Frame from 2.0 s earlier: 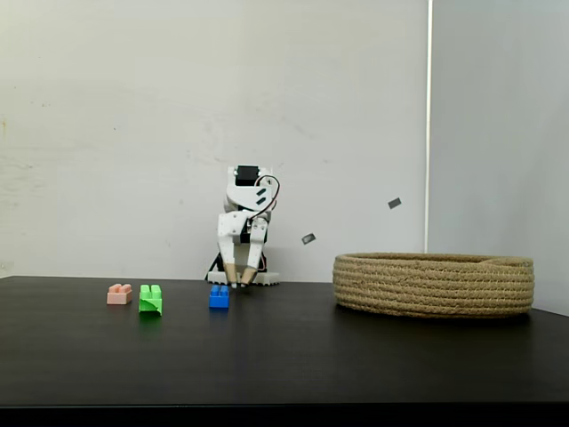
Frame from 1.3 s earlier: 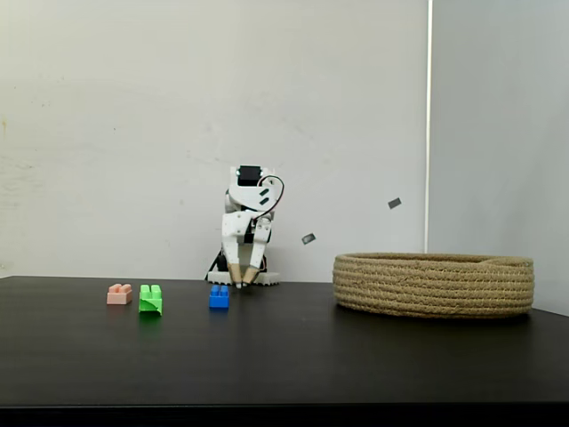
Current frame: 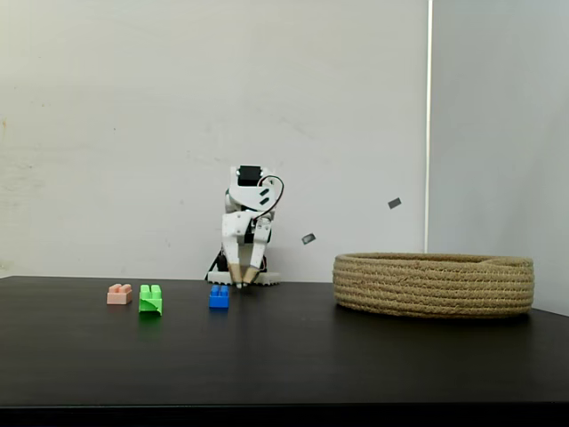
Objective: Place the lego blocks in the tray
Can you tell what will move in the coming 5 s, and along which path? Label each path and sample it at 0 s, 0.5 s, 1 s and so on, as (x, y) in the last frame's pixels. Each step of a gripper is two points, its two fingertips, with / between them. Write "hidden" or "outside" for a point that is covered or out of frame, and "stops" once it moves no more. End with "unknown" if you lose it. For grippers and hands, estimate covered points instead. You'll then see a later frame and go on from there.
blue lego block: (219, 297) (219, 297) (219, 297) (219, 297) (219, 297) (217, 297) (216, 296) (236, 261) (312, 203) (382, 194) hidden
gripper: (248, 304)/(248, 304) (252, 288)/(252, 288) (246, 249)/(243, 238) (216, 274)/(206, 260) (215, 296)/(207, 286) (208, 314)/(200, 307) (217, 321)/(212, 316) (218, 307)/(216, 302) (324, 196)/(325, 186) (396, 241)/(402, 234) (378, 244)/(396, 218)

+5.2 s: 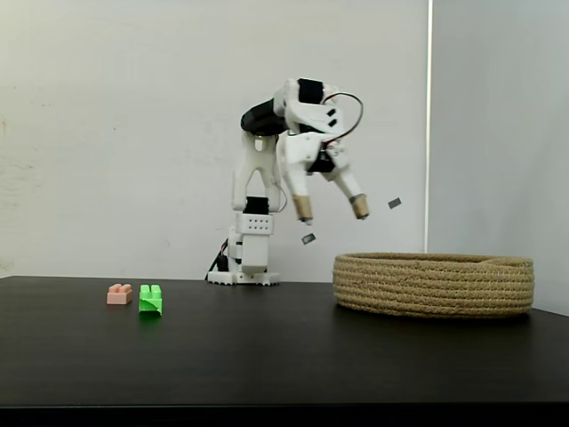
green lego block: (150, 300) (150, 300) (150, 300) (150, 300) (150, 300) (150, 300) (143, 299) (154, 277) (206, 222) (361, 189) (406, 269)
gripper: (318, 235)/(326, 207) (179, 243)/(159, 206) (151, 264)/(143, 226) (135, 291)/(134, 257) (129, 311)/(129, 281) (143, 325)/(146, 300) (127, 334)/(124, 316) (126, 341)/(123, 334) (202, 241)/(203, 229) (359, 197)/(363, 185) (391, 222)/(409, 182)

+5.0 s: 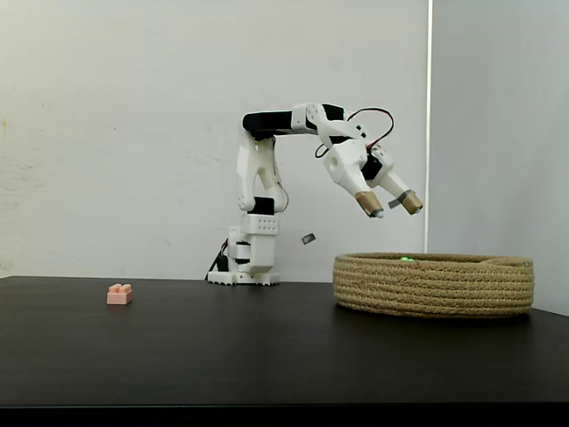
pink lego block: (119, 294) (119, 294) (119, 294) (119, 294) (120, 294) (121, 294) (117, 294) (110, 294) (162, 249) (278, 183) hidden
gripper: (391, 222)/(409, 182) (271, 215)/(276, 168) (138, 258)/(117, 222) (109, 288)/(90, 255) (99, 299)/(80, 267) (115, 312)/(102, 286) (100, 319)/(90, 301) (97, 327)/(93, 319) (118, 297)/(114, 287) (286, 177)/(287, 161) (406, 221)/(420, 192)

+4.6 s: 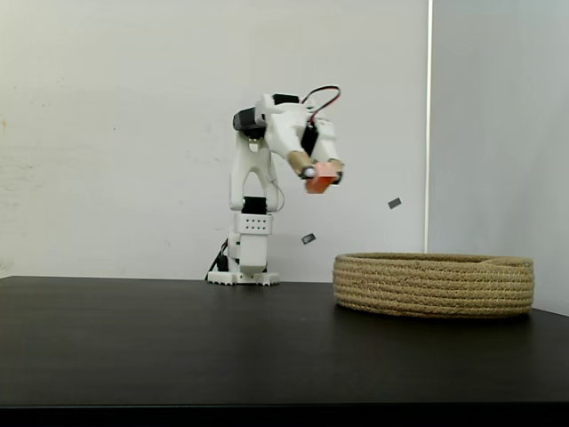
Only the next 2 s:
gripper: (329, 175)/(332, 159) (403, 216)/(426, 167) (280, 200)/(284, 145) (219, 277)/(219, 277) (241, 300)/(241, 300)

